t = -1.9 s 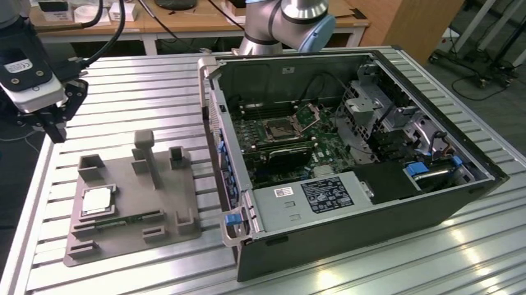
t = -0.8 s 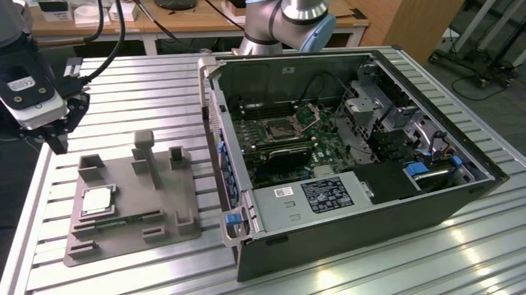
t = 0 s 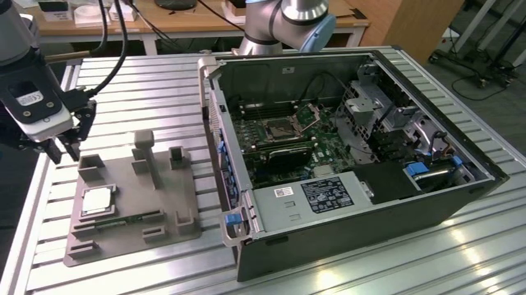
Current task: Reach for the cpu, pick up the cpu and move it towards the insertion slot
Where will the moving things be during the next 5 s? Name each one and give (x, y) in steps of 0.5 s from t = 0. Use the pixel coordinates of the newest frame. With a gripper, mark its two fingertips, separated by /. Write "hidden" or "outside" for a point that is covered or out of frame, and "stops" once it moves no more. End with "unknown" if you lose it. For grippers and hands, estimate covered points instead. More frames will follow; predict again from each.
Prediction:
black two-finger gripper: (58, 163)/(77, 161) (52, 167)/(89, 162) (47, 171)/(97, 164) (44, 174)/(100, 167) (46, 177)/(102, 170) (48, 181)/(104, 173) (51, 184)/(105, 176) (53, 186)/(106, 179) (55, 189)/(108, 181) (56, 192)/(109, 184) (58, 194)/(111, 186)

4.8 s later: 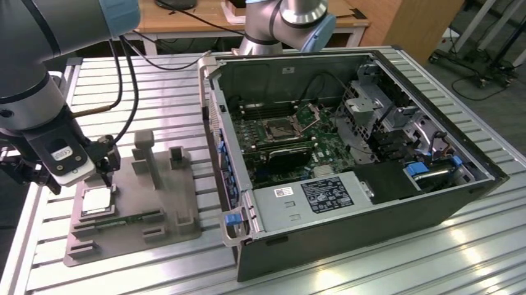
black two-finger gripper: (58, 193)/(110, 185) (59, 195)/(111, 187) (61, 197)/(113, 190) (63, 200)/(114, 192) (64, 202)/(115, 194) (67, 203)/(116, 196) (69, 204)/(117, 197) (72, 205)/(118, 198) (75, 207)/(119, 199) (77, 207)/(118, 200) (79, 206)/(116, 200)

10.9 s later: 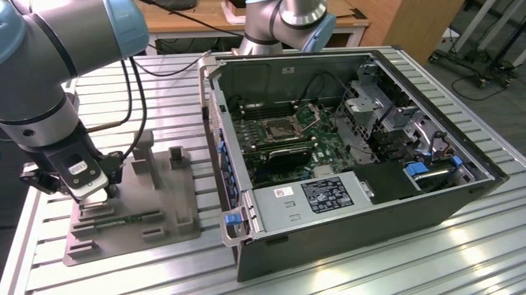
silver CPU chip: (93, 193) (92, 192) (92, 192) (91, 191) (90, 189) (90, 189) (90, 188) (89, 187) (88, 185) (87, 183) (86, 181)
black two-finger gripper: (77, 200)/(111, 195) (76, 199)/(110, 194) (76, 199)/(110, 194) (76, 197)/(109, 193) (75, 196)/(108, 192) (74, 195)/(108, 191) (74, 195)/(108, 191) (73, 193)/(108, 189) (72, 192)/(107, 187) stops

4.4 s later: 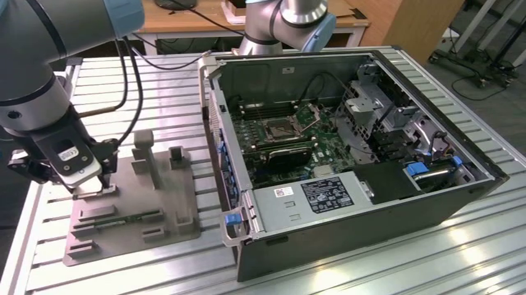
silver CPU chip: (87, 184) (86, 182) (85, 180) (85, 179) (84, 179) (84, 178) (83, 177) stops
black two-finger gripper: (71, 190)/(106, 186) (70, 189)/(105, 184) (70, 187)/(104, 183) (69, 186)/(104, 182) (68, 185)/(103, 181) (68, 185)/(103, 180) stops

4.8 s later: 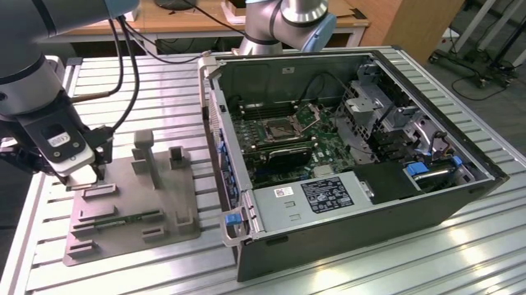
silver CPU chip: (82, 175) (81, 173) (81, 172) (80, 171) (79, 170) (78, 169) (78, 168) stops
black two-finger gripper: (66, 182)/(101, 178) (65, 181)/(100, 177) (64, 179)/(100, 175) (63, 178)/(99, 174) (62, 177)/(99, 173) (62, 176)/(98, 172) (61, 176)/(98, 171) stops

